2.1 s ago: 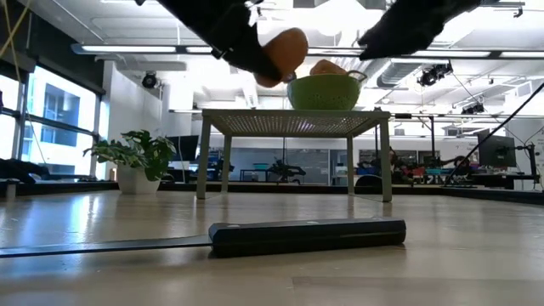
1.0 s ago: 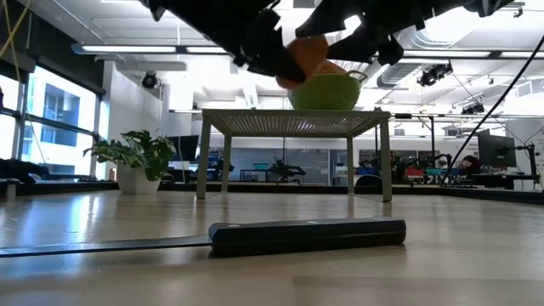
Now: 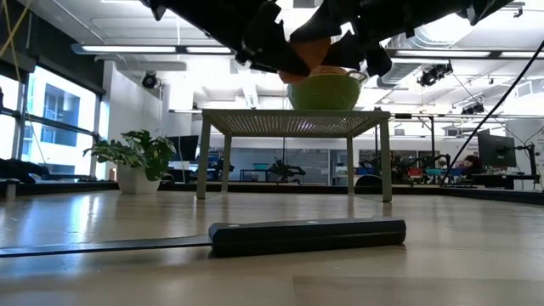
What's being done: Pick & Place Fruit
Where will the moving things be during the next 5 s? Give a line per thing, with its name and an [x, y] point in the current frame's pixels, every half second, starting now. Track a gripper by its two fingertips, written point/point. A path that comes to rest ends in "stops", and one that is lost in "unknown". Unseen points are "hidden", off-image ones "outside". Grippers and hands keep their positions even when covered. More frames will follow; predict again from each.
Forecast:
orange sweet potato: [305, 54] [313, 54] [322, 38] [330, 15] [335, 22] [334, 58] [333, 67] [333, 70] stops
robot's left gripper: [299, 75]/[307, 74] [284, 85]/[296, 88] [256, 84]/[263, 87] [231, 94]/[237, 96] [229, 90]/[230, 92] [227, 90]/[228, 91] stops
robot's right gripper: [293, 39]/[307, 58] [300, 44]/[316, 59] [310, 24]/[324, 41] [321, 1]/[334, 17] [327, 13]/[340, 25] [325, 50]/[339, 59] [319, 63]/[333, 73] [318, 68]/[336, 80] [314, 64]/[331, 78] [313, 59]/[330, 72] [316, 52]/[332, 64]

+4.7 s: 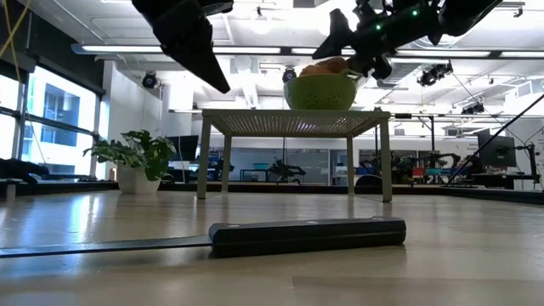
robot's left gripper: [226, 90]/[228, 91] [230, 90]/[229, 85] [241, 84]/[238, 69] [228, 78]/[218, 52] [197, 67]/[177, 23] [157, 75]/[120, 6] [81, 143]/[40, 124] [60, 150]/[13, 143] [60, 150]/[13, 143] [62, 149]/[17, 141] [67, 148]/[22, 136]
robot's right gripper: [314, 57]/[331, 70] [318, 48]/[334, 60] [330, 22]/[344, 36] [342, 6]/[348, 29] outside/[353, 14] outside/[359, 19] outside outside outside outside/[345, 41] [380, 97]/[343, 124]

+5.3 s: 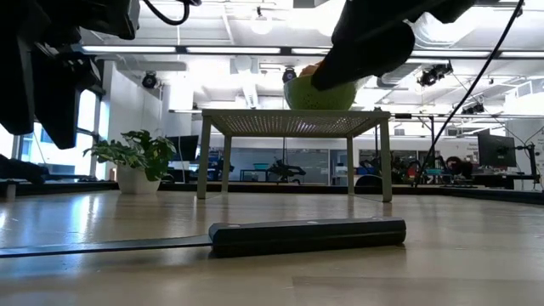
black-handled knife: [202, 241] [202, 241] [202, 241] [202, 241] [202, 241] [219, 236] [235, 230] [280, 211] [298, 146] hidden hidden
robot's left gripper: [67, 148]/[23, 136] [67, 148]/[22, 136] [68, 148]/[23, 135] [67, 148]/[21, 136] [43, 152]/outside [33, 153]/outside [37, 152]/outside [73, 147]/[29, 135] [87, 144]/[49, 133] [116, 134]/[84, 128] [159, 109]/[129, 93]
robot's right gripper: [338, 46]/[316, 89] [353, 63]/[330, 96] [367, 152]/[330, 161] [371, 205]/[329, 197] [376, 263]/[342, 241] [362, 253]/[354, 246] [382, 243]/[374, 238] [431, 212]/[420, 208] [426, 155]/[416, 154] [459, 75]/[447, 78] outside

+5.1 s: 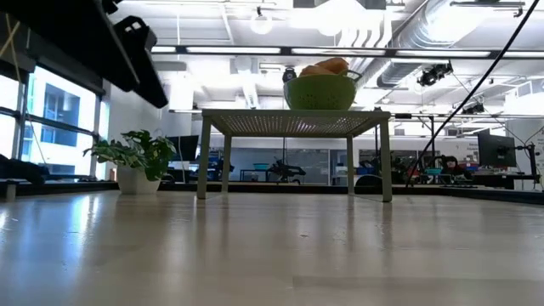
black-handled knife: hidden hidden hidden hidden hidden [268, 19] [255, 21] [245, 16] [240, 13] [239, 15] [239, 21]
robot's left gripper: [164, 105]/[134, 90] [185, 40]/[167, 16] [183, 8]/outside [183, 66]/[191, 62] [210, 65]/[221, 53] [220, 53]/[234, 37] [230, 28]/[245, 0] [229, 22]/outside [231, 14]/outside [236, 2]/outside [237, 4]/outside
robot's right gripper: outside outside outside outside [305, 15]/[309, 18] [275, 29]/[280, 32] [262, 30]/[267, 33] [250, 24]/[255, 27] [243, 18]/[248, 22] stops

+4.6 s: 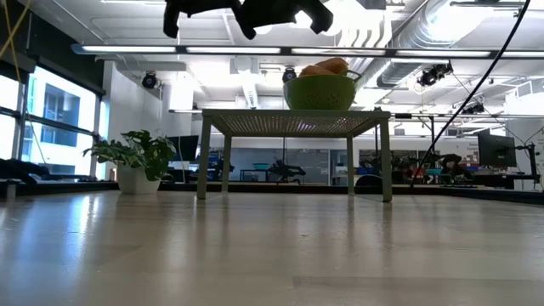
black-handled knife: [239, 15] [240, 23] [239, 25] [237, 24] [235, 31] [237, 42] [240, 53] [243, 63] [243, 78] [242, 93] [242, 102]
robot's left gripper: [237, 1]/outside [237, 4]/outside [236, 9]/[238, 5] [236, 1]/outside [241, 17]/[243, 13] [229, 54]/[231, 50] [237, 69]/[239, 65] [248, 75]/[251, 71] [250, 94]/[253, 91] [243, 110]/[246, 107] [246, 118]/[249, 115]
robot's right gripper: [242, 18]/[247, 22] [240, 14]/[250, 22] [238, 8]/[255, 23] [271, 12]/[282, 27] [324, 43]/[324, 53] [337, 71]/[335, 79] [334, 68]/[331, 76] [333, 68]/[331, 76] [333, 68]/[331, 76] [330, 65]/[328, 74] [330, 65]/[328, 74]

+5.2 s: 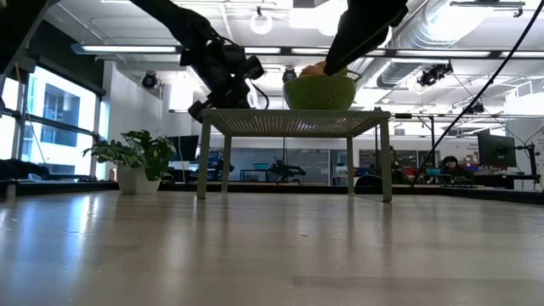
robot's left gripper: [245, 118]/[250, 114] [245, 119]/[251, 114] [245, 119]/[250, 114] [243, 119]/[255, 107] [242, 108]/[256, 94] [235, 112]/[251, 99] [238, 111]/[253, 97] [247, 104]/[260, 88] [239, 62]/[243, 41] [204, 24]/[202, 2] [152, 29]/[143, 5]
robot's right gripper: [330, 65]/[328, 74] [330, 65]/[328, 74] [330, 65]/[328, 74] [330, 65]/[328, 74] [330, 65]/[328, 74] [330, 65]/[328, 74] [330, 65]/[328, 74] [340, 73]/[337, 81] [366, 30]/[361, 41] [398, 10]/[397, 20] [395, 9]/[390, 24]

